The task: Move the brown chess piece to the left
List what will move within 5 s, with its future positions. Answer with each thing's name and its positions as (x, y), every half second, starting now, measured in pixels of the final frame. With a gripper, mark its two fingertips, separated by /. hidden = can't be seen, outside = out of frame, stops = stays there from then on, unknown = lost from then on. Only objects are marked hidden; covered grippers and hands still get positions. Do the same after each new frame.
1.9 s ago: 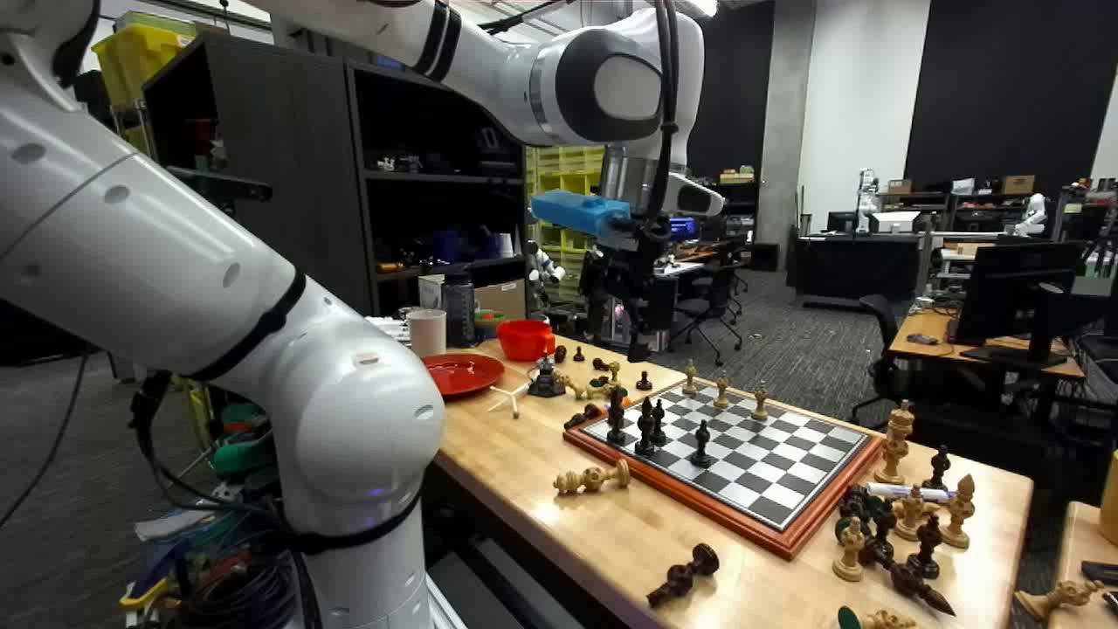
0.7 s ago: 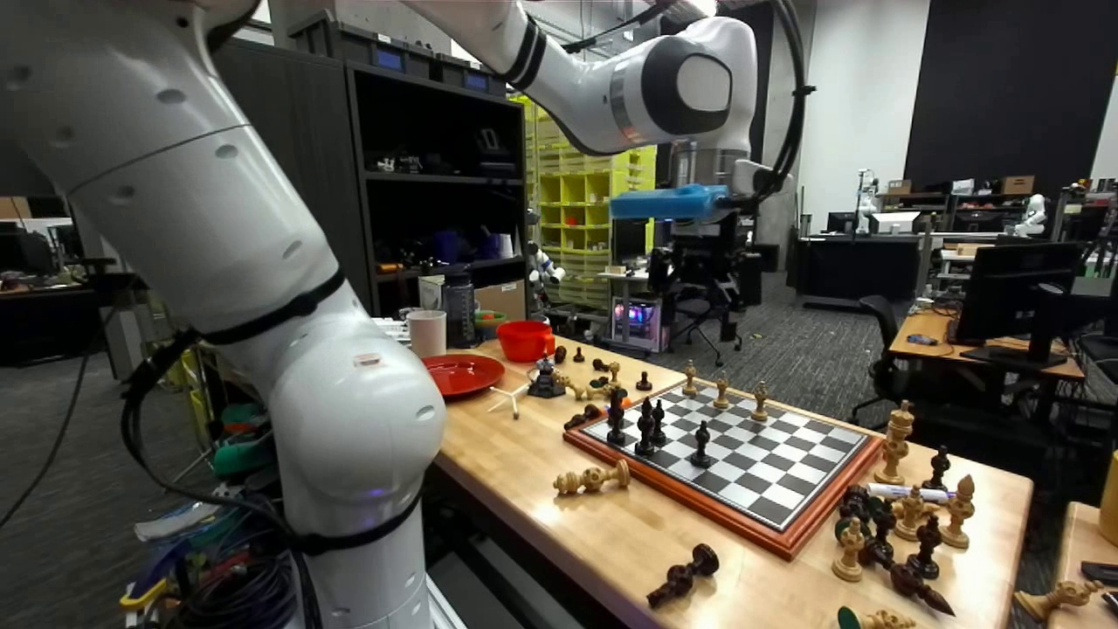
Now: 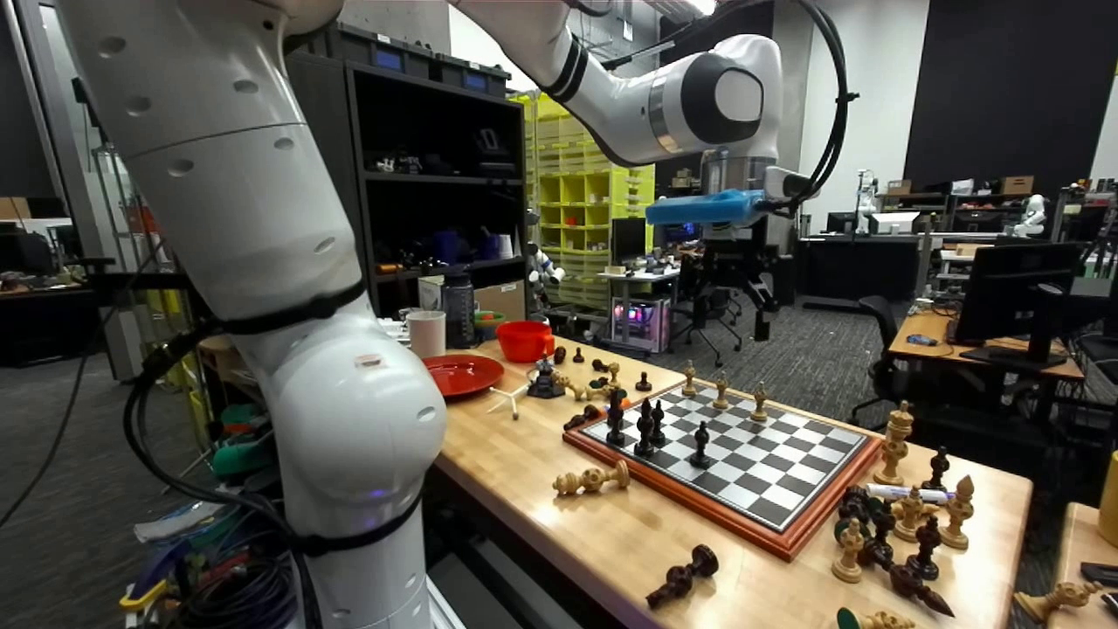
tall light brown chess piece: (894, 446) (894, 446) (894, 446) (894, 446) (894, 446) (894, 446) (894, 446) (894, 446) (894, 446) (895, 445) (899, 422)
gripper: (760, 344)/(701, 333) (799, 349)/(735, 337) (845, 361)/(778, 345) (879, 377)/(810, 360) (912, 384)/(840, 367) (913, 385)/(842, 368) (933, 402)/(860, 383) (945, 428)/(872, 405) (939, 432)/(871, 410) (917, 431)/(890, 422) (918, 419)/(894, 411)

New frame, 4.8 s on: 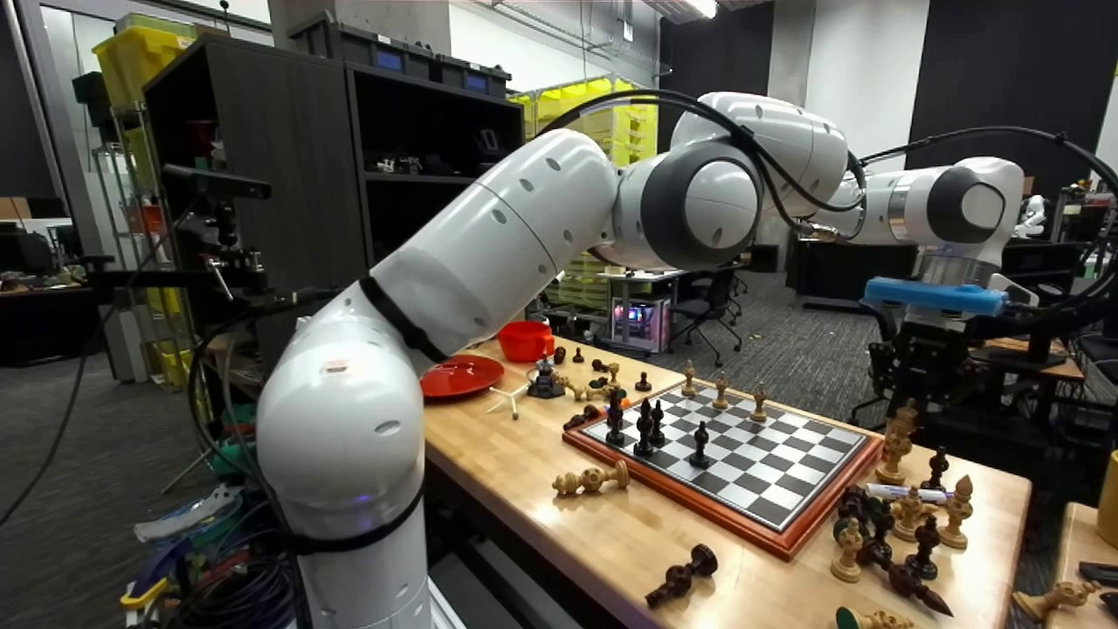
tall light brown chess piece: (896, 444) (903, 389) (898, 352) (877, 341) (856, 330) (844, 322) (835, 317) (825, 319) (815, 321) (804, 335) (799, 355)
gripper: (916, 426)/(892, 418) (923, 385)/(898, 380) (913, 314)/(888, 312) (909, 314)/(884, 312) (876, 310)/(853, 309) (851, 298)/(830, 298) (849, 295)/(829, 296) (847, 295)/(827, 296) (830, 299)/(811, 300) (814, 315)/(796, 316) (811, 338)/(793, 337)

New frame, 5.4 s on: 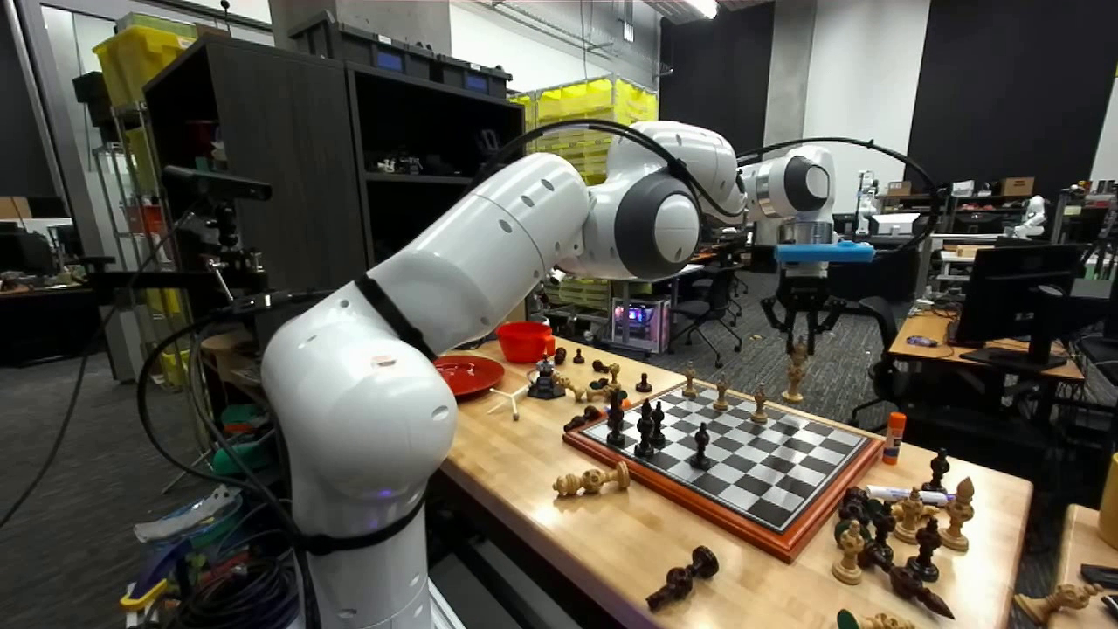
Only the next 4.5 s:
tall light brown chess piece: (795, 370) (793, 375) (792, 376) (789, 377) (786, 384) stops
gripper: (808, 353)/(790, 352) (807, 358)/(789, 357) (803, 357)/(785, 357) (801, 356)/(783, 355) (799, 364)/(781, 363) (797, 367)/(780, 366) (795, 367)/(778, 365) (801, 369)/(769, 366) (812, 351)/(760, 347) (827, 301)/(771, 298)

